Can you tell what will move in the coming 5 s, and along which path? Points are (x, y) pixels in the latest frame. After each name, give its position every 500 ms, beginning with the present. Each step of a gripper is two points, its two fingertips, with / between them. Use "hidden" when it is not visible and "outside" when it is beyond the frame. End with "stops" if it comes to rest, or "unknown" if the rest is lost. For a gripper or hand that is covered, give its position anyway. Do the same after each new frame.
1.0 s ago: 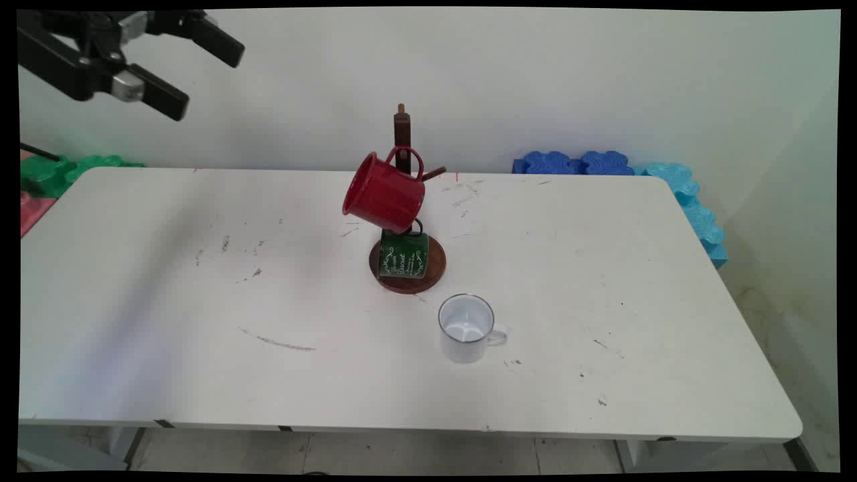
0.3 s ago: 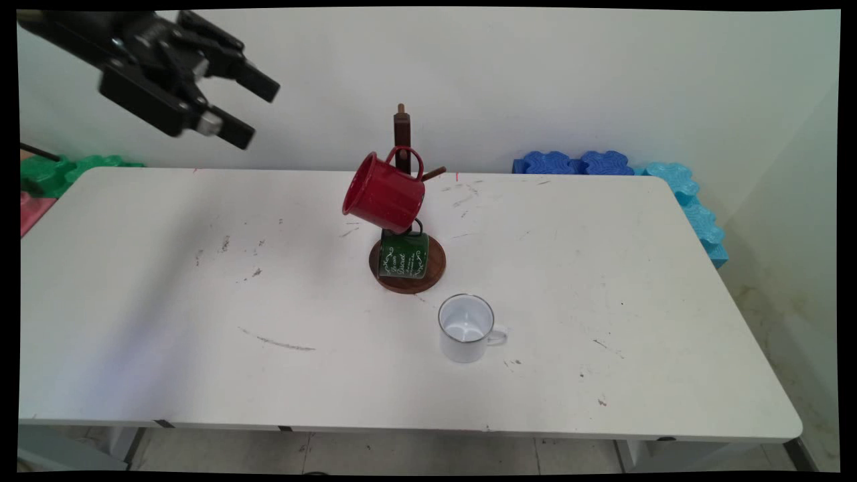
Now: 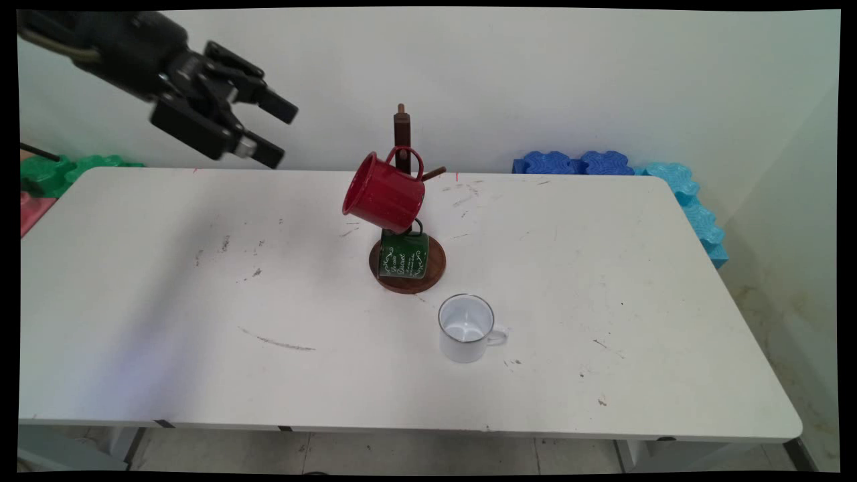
robot gripper: (279, 159)/(293, 115) (311, 183)/(315, 143) (337, 201)/(332, 166) (354, 211)/(346, 180) (368, 219)/(359, 189) (381, 221)/(370, 194) (390, 219)/(381, 199) (396, 214)/(392, 207) (395, 210)/(392, 204) (393, 206)/(391, 201) (391, 204)/(390, 199)

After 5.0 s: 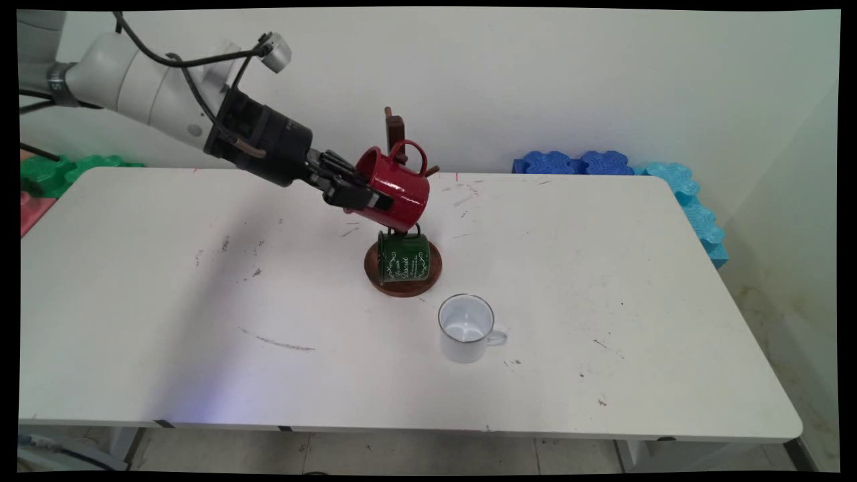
red mug: (391, 186) (390, 188) (390, 189) (376, 195) (346, 199) (314, 201) (285, 203) (285, 207) (289, 211) (293, 215) (301, 228)
robot gripper: (391, 204)/(390, 199) (390, 206)/(388, 201) (387, 210)/(386, 205) (373, 217)/(371, 212) (339, 222)/(338, 216) (305, 224)/(305, 218) (275, 226)/(276, 221) (274, 229)/(276, 224) (279, 233)/(280, 228) (284, 237)/(285, 231) (291, 250)/(292, 245)

